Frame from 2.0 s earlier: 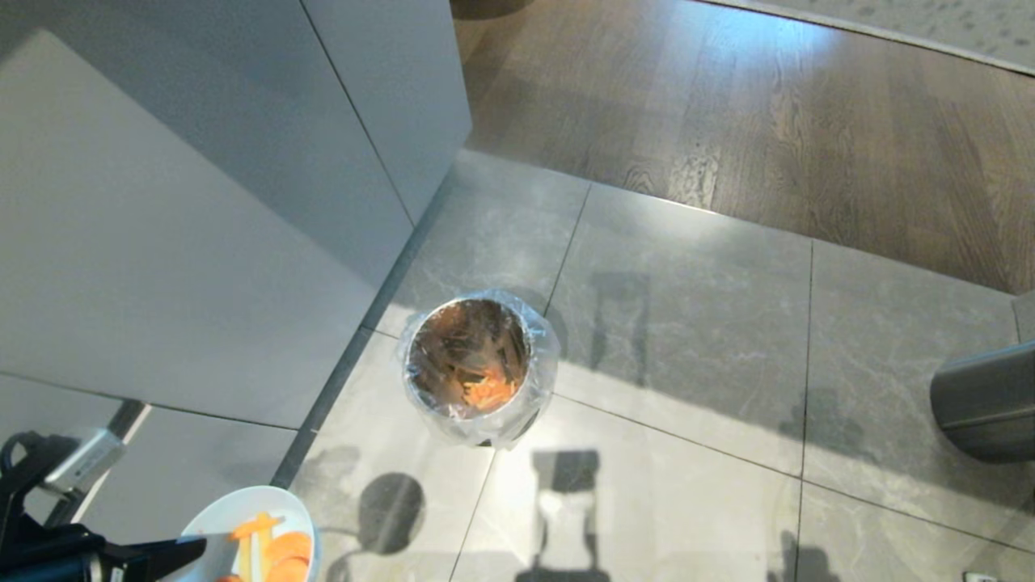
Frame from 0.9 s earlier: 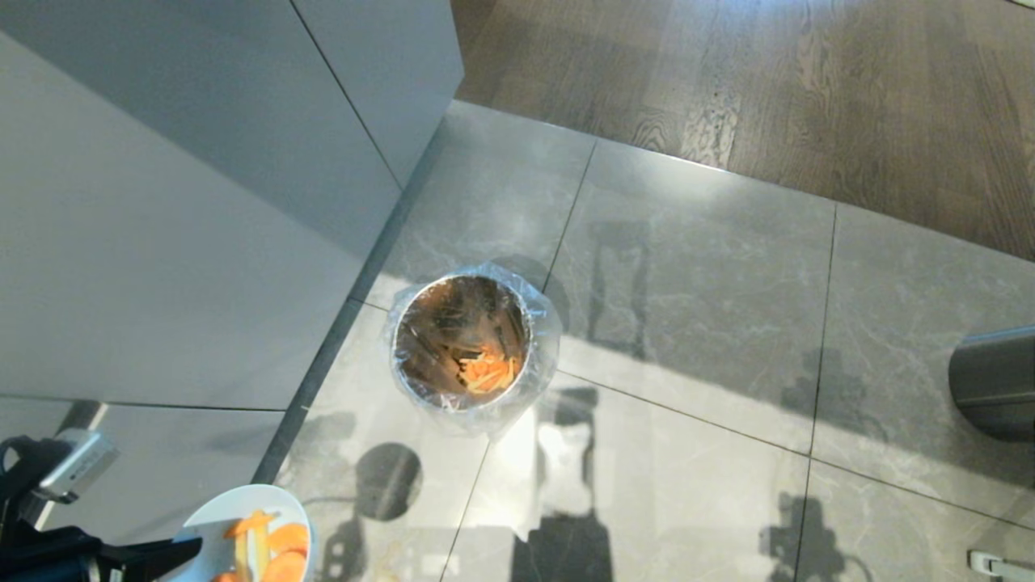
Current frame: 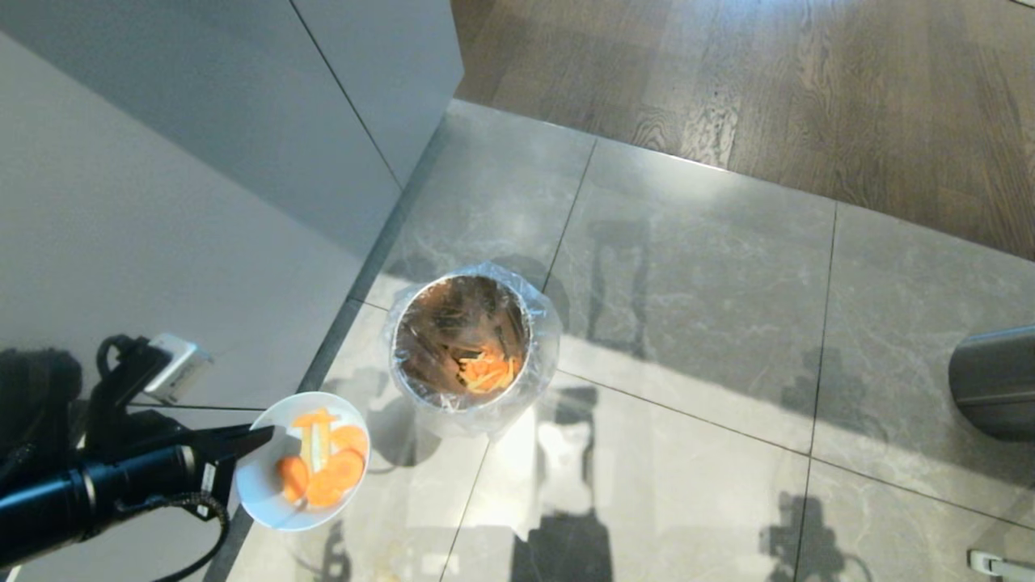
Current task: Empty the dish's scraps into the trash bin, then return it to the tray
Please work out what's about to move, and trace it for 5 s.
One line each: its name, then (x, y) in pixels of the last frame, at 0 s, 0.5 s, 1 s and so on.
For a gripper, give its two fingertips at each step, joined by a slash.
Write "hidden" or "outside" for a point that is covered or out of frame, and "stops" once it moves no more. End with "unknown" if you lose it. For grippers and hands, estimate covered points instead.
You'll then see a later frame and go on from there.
light blue bowl: (302, 461) (384, 415) (443, 356) (446, 317) (441, 310) (439, 298) (443, 279) (447, 262) (450, 245) (456, 240) (452, 229)
orange and yellow vegetable scraps: (320, 459) (397, 413) (451, 354) (451, 311) (445, 304) (447, 301) (451, 288) (454, 273) (457, 258) (461, 256) (457, 247)
robot's left gripper: (273, 435)/(275, 436) (359, 380)/(361, 382) (420, 323)/(422, 325) (433, 277)/(435, 279) (440, 268)/(441, 271) (462, 282)/(461, 284) (453, 223)/(453, 225) (451, 234)/(451, 236) (455, 211)/(456, 213) (462, 223)/(463, 226) (459, 204)/(460, 207)

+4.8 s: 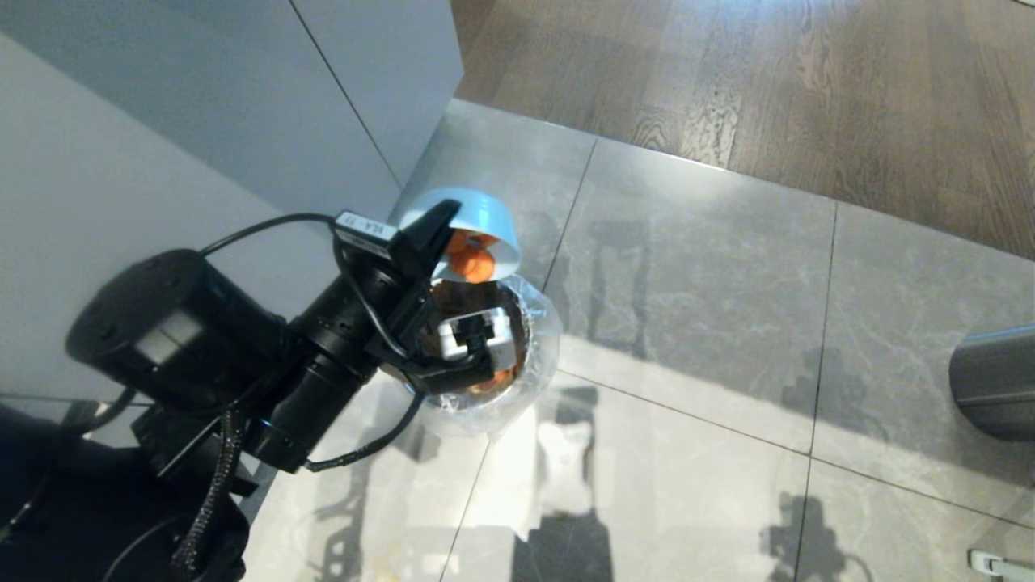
light blue bowl: (459, 239) (441, 214) (422, 180) (420, 171) (434, 223) (460, 252) (463, 237) (451, 228) (438, 220) (411, 251) (391, 330)
orange and yellow vegetable scraps: (464, 257) (446, 232) (431, 200) (429, 195) (435, 246) (453, 274) (473, 292) (483, 344) (488, 365) stops
robot's left gripper: (463, 210)/(463, 213) (438, 186)/(439, 190) (408, 140)/(410, 144) (406, 123)/(408, 127) (452, 207)/(452, 209) (494, 246)/(493, 248) (502, 223)/(500, 225) (488, 219)/(487, 221) (476, 209)/(475, 211) (431, 226)/(431, 229) (401, 294)/(401, 297)

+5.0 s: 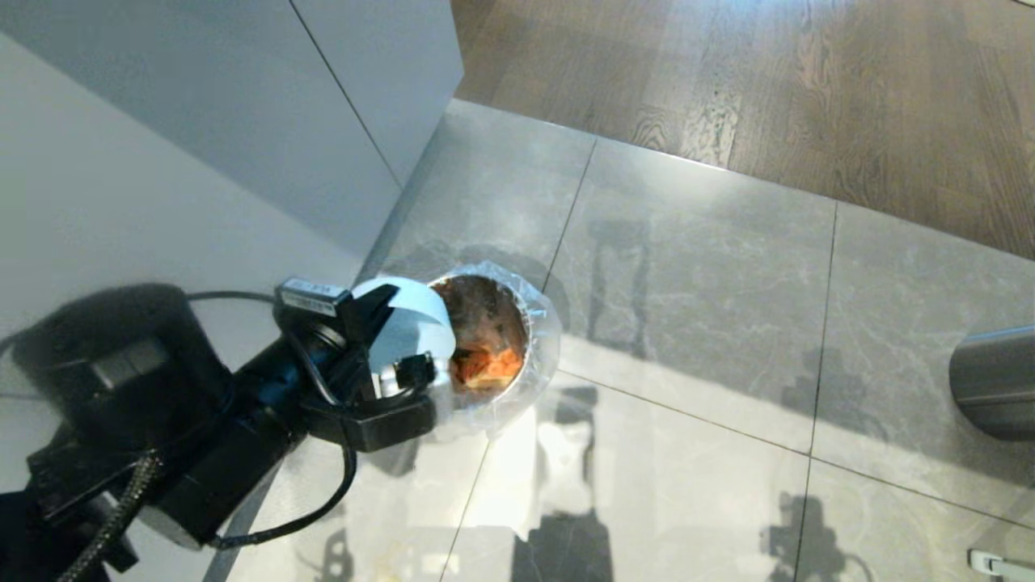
light blue bowl: (391, 330) (357, 399) (341, 439) (324, 464) (294, 489) (261, 536) (228, 580) (198, 580) (171, 580) (144, 580) (123, 580)
robot's left gripper: (401, 294)/(401, 297) (350, 359)/(352, 362) (320, 391)/(322, 394) (287, 417)/(290, 419) (237, 456)/(240, 457) (213, 517)/(216, 518) outside outside outside outside outside

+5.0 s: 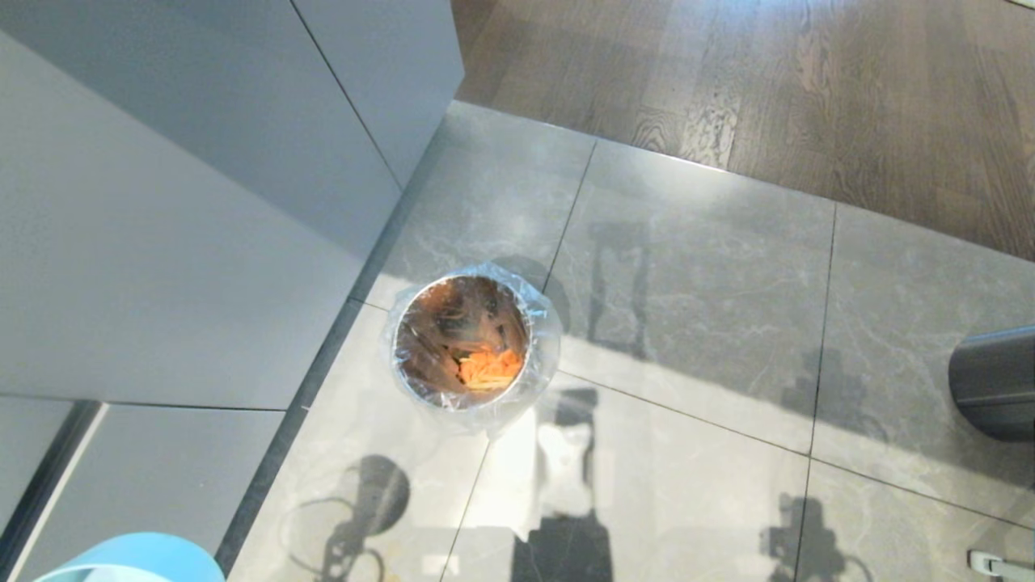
orange and yellow vegetable scraps: (488, 365) (488, 365) (488, 365) (488, 365) (488, 365) (490, 373) (491, 392) (492, 413) (492, 434) (492, 451) (492, 464)

